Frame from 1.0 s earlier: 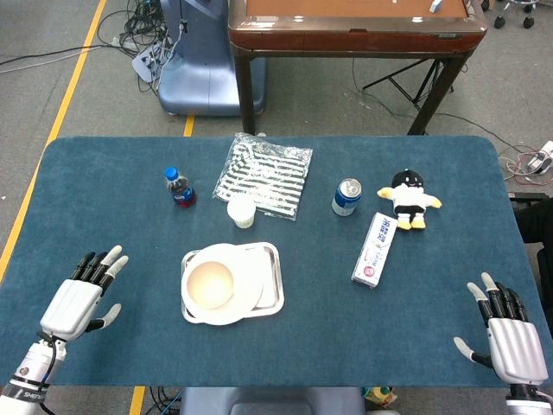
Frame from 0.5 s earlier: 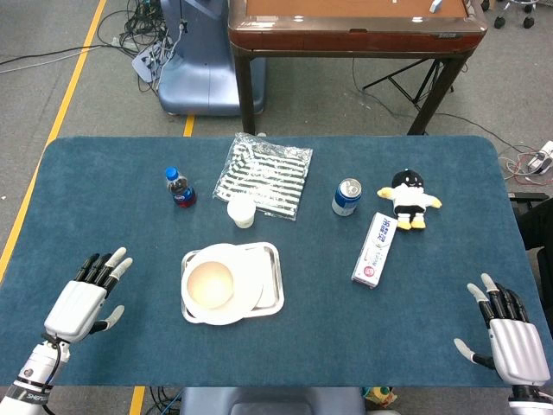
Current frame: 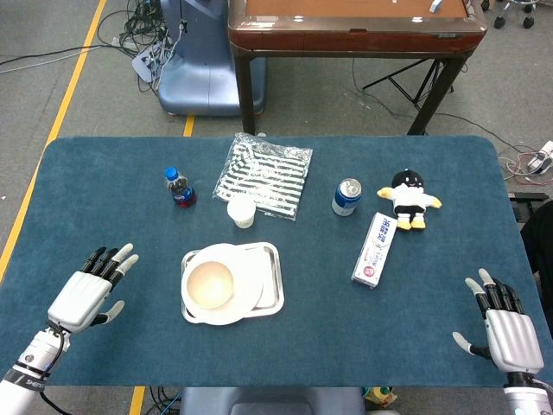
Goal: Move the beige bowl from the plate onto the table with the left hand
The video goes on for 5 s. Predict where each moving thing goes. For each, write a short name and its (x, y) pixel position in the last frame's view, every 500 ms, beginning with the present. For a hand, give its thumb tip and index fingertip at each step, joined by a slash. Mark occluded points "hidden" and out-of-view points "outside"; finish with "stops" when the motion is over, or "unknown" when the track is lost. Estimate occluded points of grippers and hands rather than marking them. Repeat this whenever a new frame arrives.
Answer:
beige bowl: (210, 284) (210, 284) (210, 284) (210, 284) (210, 284) (210, 284) (210, 286) (209, 291) (207, 292) (198, 288) (190, 281)
left robot hand: (122, 303)/(137, 257) (143, 308)/(165, 269) (162, 311)/(186, 276) (176, 313)/(200, 283) (180, 323)/(204, 295) (188, 323)/(209, 299) (195, 321)/(209, 304) (202, 319)/(210, 307) (202, 318)/(208, 306) (199, 316)/(204, 303) (193, 308)/(198, 295)
right robot hand: (455, 334)/(467, 279) (460, 328)/(475, 275) (466, 324)/(483, 272) (472, 322)/(490, 270) stops

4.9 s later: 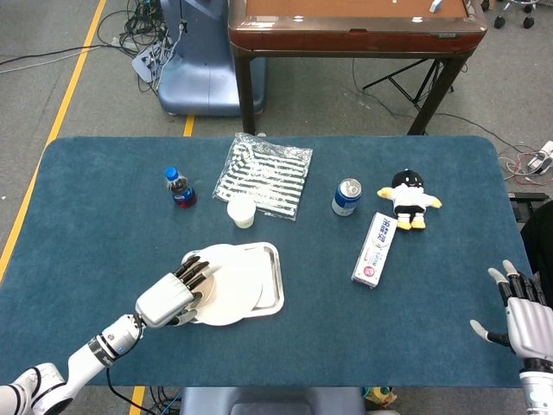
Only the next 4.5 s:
beige bowl: (192, 284) (185, 272) (179, 255) (170, 245) (168, 240) stops
left robot hand: (195, 312)/(200, 298) (188, 298)/(193, 284) (180, 283)/(188, 269) (171, 269)/(179, 254) (169, 263)/(177, 248) (169, 264)/(180, 246) (155, 268)/(177, 238) (123, 279)/(138, 238) (91, 282)/(90, 234) (79, 277)/(71, 227)
right robot hand: (472, 322)/(489, 270) (472, 320)/(490, 268) (471, 318)/(490, 268) (462, 316)/(481, 267) (458, 314)/(477, 266) (460, 315)/(479, 266) (458, 317)/(476, 268) (454, 323)/(469, 271) (449, 329)/(461, 275) (449, 330)/(461, 276)

